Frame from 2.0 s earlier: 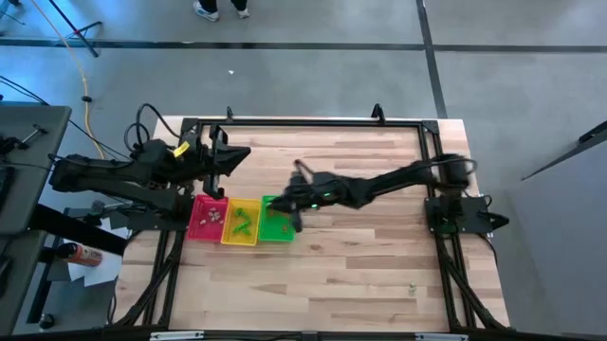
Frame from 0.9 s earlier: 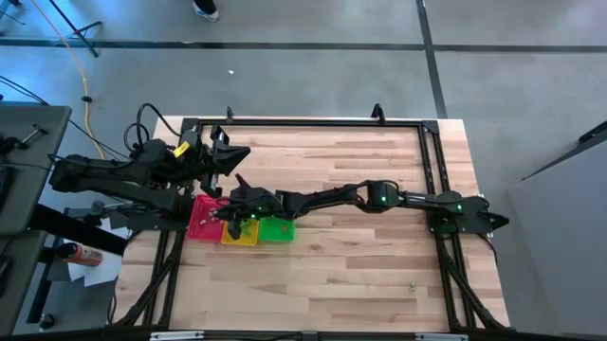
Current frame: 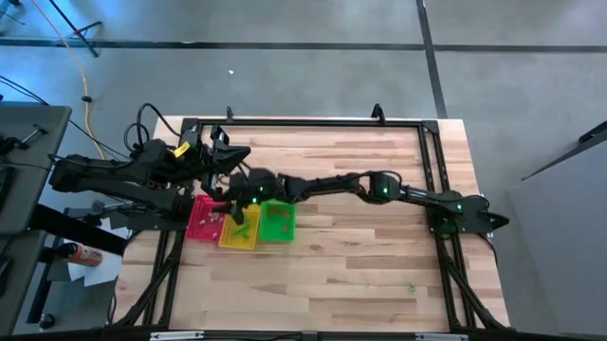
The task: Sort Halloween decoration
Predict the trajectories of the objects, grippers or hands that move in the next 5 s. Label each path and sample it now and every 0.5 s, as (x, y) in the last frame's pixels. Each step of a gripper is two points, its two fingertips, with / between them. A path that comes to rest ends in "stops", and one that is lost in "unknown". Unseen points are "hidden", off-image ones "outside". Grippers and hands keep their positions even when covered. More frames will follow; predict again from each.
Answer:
robot's left gripper: (250, 149)/(250, 149) (250, 149)/(250, 149) (250, 149)/(250, 149) (248, 146)/(248, 146) (247, 146)/(247, 146) (247, 140)/(247, 140) (265, 156)/(265, 157) (290, 175)/(290, 175) stops
robot's right gripper: (212, 211)/(214, 203) (230, 201)/(230, 201) (262, 206)/(262, 206) (282, 195)/(282, 195) (299, 203)/(299, 203) (336, 205)/(336, 205) (332, 202)/(332, 202) (331, 199)/(331, 199) (331, 199)/(331, 199) (332, 204)/(332, 204) (363, 249)/(365, 245)

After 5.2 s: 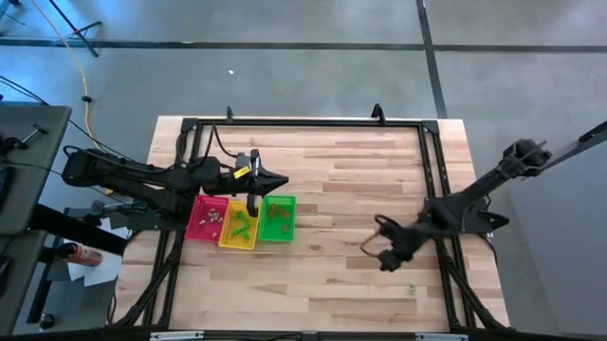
translucent greenish Halloween decoration: (412, 288) (412, 288) hidden hidden hidden hidden hidden hidden (405, 305) stops
robot's left gripper: (289, 180)/(289, 180) (289, 180)/(289, 180) (289, 178)/(289, 178) (289, 177)/(289, 177) (289, 176)/(289, 176) (289, 173)/(289, 173) (289, 171)/(289, 171) (289, 172)/(289, 172) (281, 164)/(281, 164) stops
robot's right gripper: (379, 269)/(384, 266) (410, 285)/(417, 284) (408, 288)/(416, 287) (411, 285)/(419, 284) (409, 287)/(417, 285) (410, 285)/(415, 284) (410, 284)/(413, 284) (410, 284)/(412, 283) (394, 275)/(396, 274) (353, 251)/(354, 250) (323, 209)/(323, 207)

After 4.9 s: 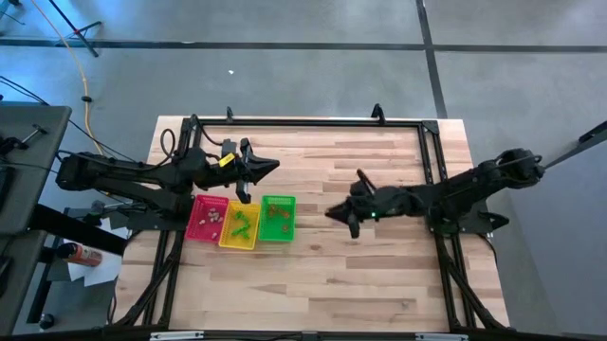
robot's left gripper: (280, 163)/(280, 163) (280, 163)/(280, 163) (282, 175)/(282, 175) (281, 174)/(281, 174) (272, 166)/(272, 166) (271, 165)/(271, 165) (263, 159)/(263, 159) stops
robot's right gripper: (325, 216)/(326, 214) (313, 190)/(313, 187) (309, 173)/(310, 170) (308, 175)/(308, 172) (281, 199)/(281, 196) (251, 203)/(251, 200) (231, 205)/(231, 202) (218, 207)/(219, 205) stops

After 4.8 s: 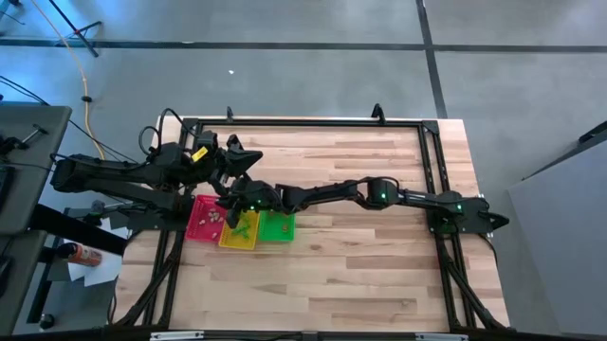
robot's left gripper: (262, 154)/(262, 154) (262, 154)/(262, 154) (262, 154)/(262, 154) (263, 154)/(263, 154) (263, 154)/(263, 154) (263, 154)/(263, 154) (261, 153)/(261, 153) (262, 152)/(262, 152) (279, 172)/(279, 172) (283, 178)/(283, 178) (283, 178)/(283, 178)
robot's right gripper: (216, 202)/(217, 200) (214, 207)/(218, 200) (213, 197)/(216, 190) (218, 188)/(218, 188) (259, 192)/(259, 192) (287, 205)/(287, 205) (307, 199)/(307, 199) (336, 197)/(336, 197) (338, 186)/(338, 186) (339, 198)/(339, 198) (376, 272)/(376, 272)

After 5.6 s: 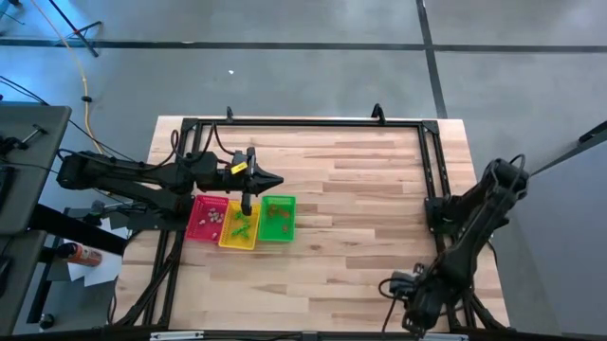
robot's right gripper: (409, 309)/(409, 307) (410, 318)/(416, 302) (405, 312)/(411, 297) (402, 310)/(409, 296) (402, 303)/(409, 294) (400, 298)/(408, 291) (406, 294)/(406, 293) (406, 293)/(407, 292) (410, 304)/(421, 293) (406, 309)/(418, 299) (408, 303)/(418, 298)

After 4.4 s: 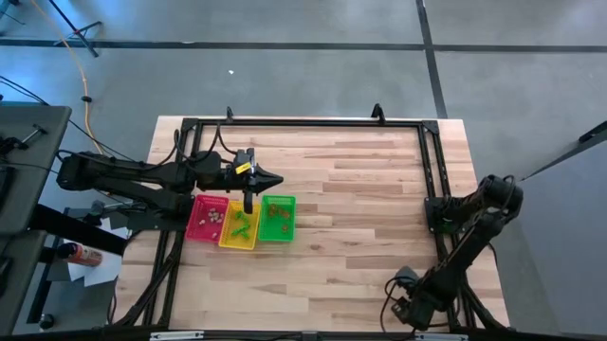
translucent greenish Halloween decoration: hidden hidden hidden hidden hidden hidden hidden (298, 213) (288, 180) (282, 184) (282, 185)
robot's left gripper: (283, 180)/(283, 180) (283, 179)/(283, 179) (283, 180)/(283, 180) (283, 180)/(283, 180) (283, 180)/(283, 180) (283, 180)/(283, 180) (283, 178)/(283, 178) (279, 175)/(279, 175) (263, 167)/(263, 167) (268, 171)/(268, 171) (262, 161)/(262, 161)
robot's right gripper: (407, 308)/(419, 298) (407, 304)/(419, 297) (411, 301)/(414, 298) (412, 299)/(413, 298) (411, 295)/(412, 295) (385, 278)/(386, 278) (347, 259)/(348, 258) (294, 215)/(294, 214) (286, 179)/(286, 178) (280, 187)/(280, 186) (279, 189)/(279, 188)

